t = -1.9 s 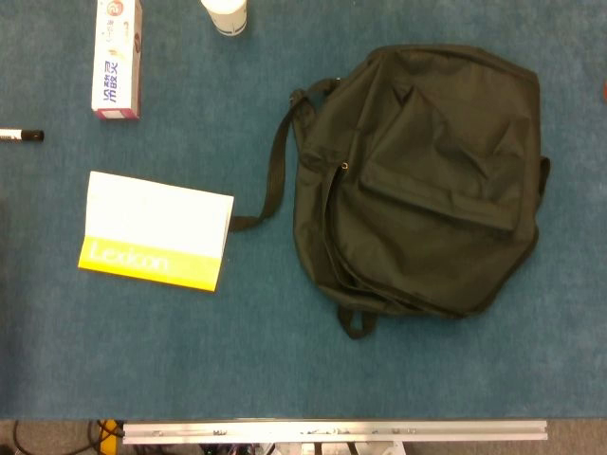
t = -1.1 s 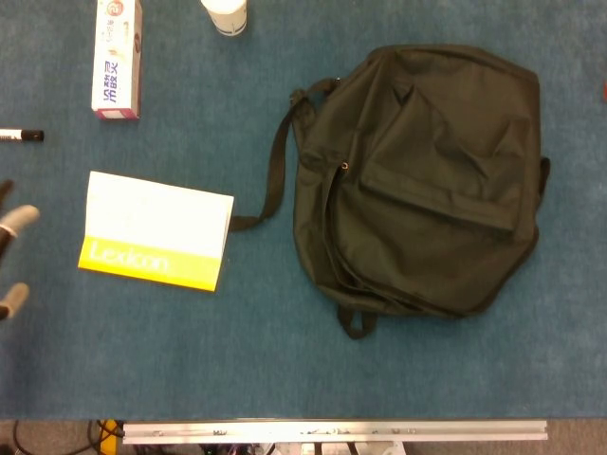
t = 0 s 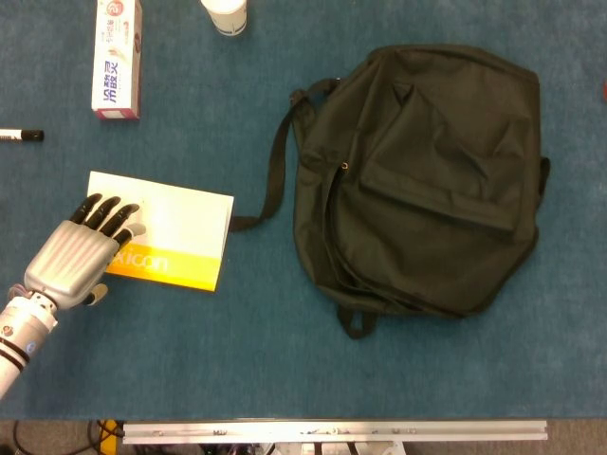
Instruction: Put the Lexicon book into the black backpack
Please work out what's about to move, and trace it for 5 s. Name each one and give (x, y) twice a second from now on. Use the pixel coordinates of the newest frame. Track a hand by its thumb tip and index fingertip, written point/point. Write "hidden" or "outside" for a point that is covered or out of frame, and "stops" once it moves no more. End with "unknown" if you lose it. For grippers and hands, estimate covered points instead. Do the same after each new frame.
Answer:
white and yellow Lexicon book: (156, 230) (159, 231) (164, 230) (173, 213) (178, 199) (181, 191) (184, 184) (180, 178) (164, 179) (139, 184) (125, 203)
left robot hand: (105, 287)/(144, 229) (107, 280)/(141, 225) (116, 275)/(146, 221) (134, 253)/(154, 223) (140, 237)/(153, 220) (142, 225)/(152, 216) (145, 214)/(154, 208) (144, 202)/(151, 196) (124, 198)/(130, 191) (93, 205)/(99, 198) (77, 229)/(83, 221)
right robot hand: outside outside outside outside outside outside outside outside outside (575, 269)/(558, 226) (512, 305)/(483, 257)

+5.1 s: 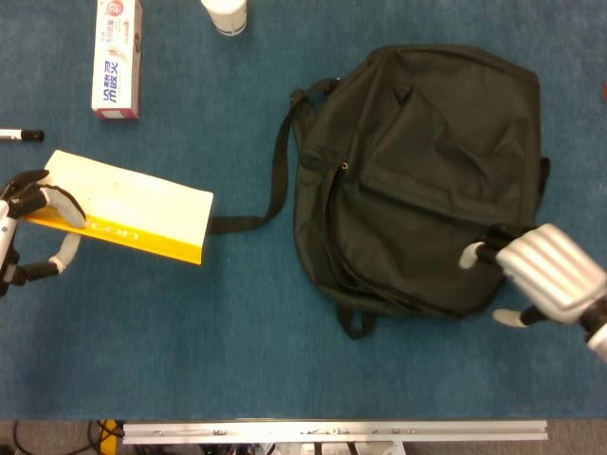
white and yellow Lexicon book: (123, 207) (122, 218) (123, 221) (122, 220) (126, 223) (156, 225) (209, 222) (254, 236) (285, 228) (308, 213) (311, 201)
black backpack: (417, 182) (417, 182) (417, 182) (416, 181) (409, 185) (393, 189) (377, 185) (367, 181) (363, 179) (360, 178) (353, 177)
left robot hand: (75, 234)/(81, 226) (73, 244)/(79, 236) (73, 245)/(80, 237) (71, 245)/(78, 237) (76, 246)/(83, 238) (105, 244)/(113, 237) (154, 236)/(162, 228) (200, 243)/(207, 236) (240, 236)/(247, 229) (276, 223)/(280, 215) (279, 221)/(284, 214)
right robot hand: (496, 314)/(464, 265) (451, 321)/(417, 279) (439, 306)/(408, 264) (436, 259)/(417, 229) (416, 222)/(403, 200) (387, 189)/(379, 162) (360, 163)/(354, 135) (336, 154)/(331, 125) (327, 144)/(323, 115) (324, 135)/(321, 105) (322, 130)/(320, 101)

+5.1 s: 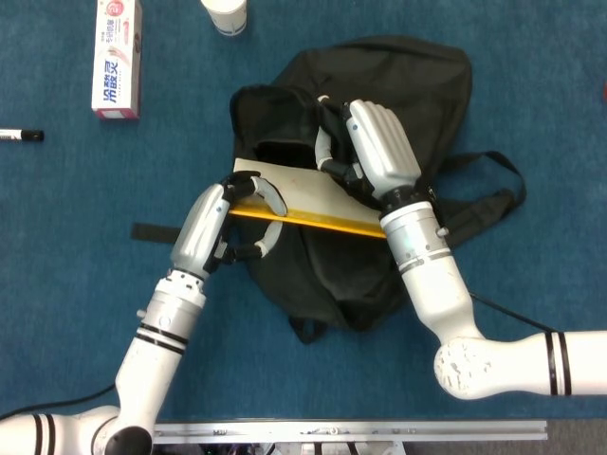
white and yellow Lexicon book: (311, 198) (323, 216) (347, 238) (346, 238) (325, 213) (311, 188) (322, 196) (329, 205) (330, 213) (324, 222) (318, 229)
black backpack: (351, 177) (345, 178) (344, 179) (337, 181) (336, 183) stops
left robot hand: (278, 222)/(284, 214) (292, 246)/(299, 239) (326, 268)/(335, 262) (339, 250)/(347, 243) (304, 212)/(309, 202) (275, 198)/(279, 190) (288, 223)/(294, 211) (298, 242)/(304, 199) (290, 245)/(292, 165) (261, 242)/(271, 165) (189, 216)/(188, 137)
right robot hand: (322, 129)/(320, 100) (319, 130)/(318, 102) (315, 133)/(314, 106) (304, 145)/(302, 118) (312, 142)/(312, 113) (316, 138)/(317, 110) (316, 137)/(317, 109) (317, 137)/(318, 109) (324, 132)/(326, 105) (337, 125)/(340, 96) (341, 141)/(343, 111)

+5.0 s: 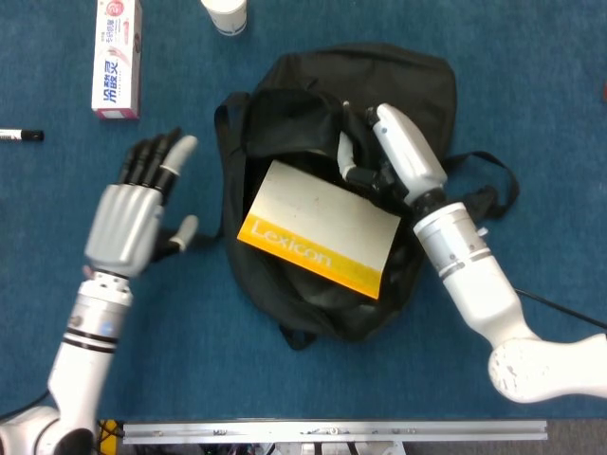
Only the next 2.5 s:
left robot hand: (193, 218)/(193, 139) (143, 197)/(130, 114) (117, 186)/(98, 101) (86, 184)/(63, 99) (44, 194)/(25, 110) (9, 206)/(0, 123)
right robot hand: (343, 134)/(345, 105) (327, 224)/(318, 156) (359, 235)/(341, 121) (450, 217)/(435, 104) (554, 196)/(548, 105) outside

